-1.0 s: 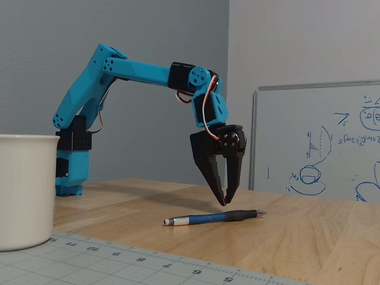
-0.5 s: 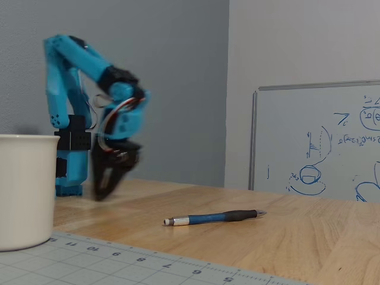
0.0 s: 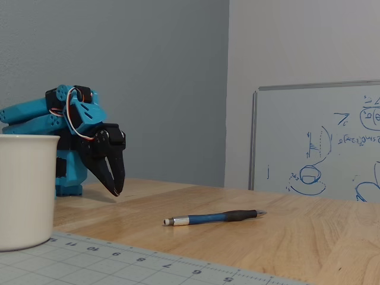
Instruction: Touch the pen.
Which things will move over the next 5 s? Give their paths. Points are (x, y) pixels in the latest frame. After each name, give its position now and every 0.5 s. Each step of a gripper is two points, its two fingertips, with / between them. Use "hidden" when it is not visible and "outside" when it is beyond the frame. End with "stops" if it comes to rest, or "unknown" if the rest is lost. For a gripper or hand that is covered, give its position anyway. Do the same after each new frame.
gripper: (119, 196)/(119, 196) (119, 196)/(119, 196) (122, 191)/(123, 191) (134, 163)/(135, 163) (158, 145)/(158, 145) (191, 172)/(191, 172) (204, 190)/(204, 190) (200, 208)/(200, 208) (198, 212)/(198, 212) stops

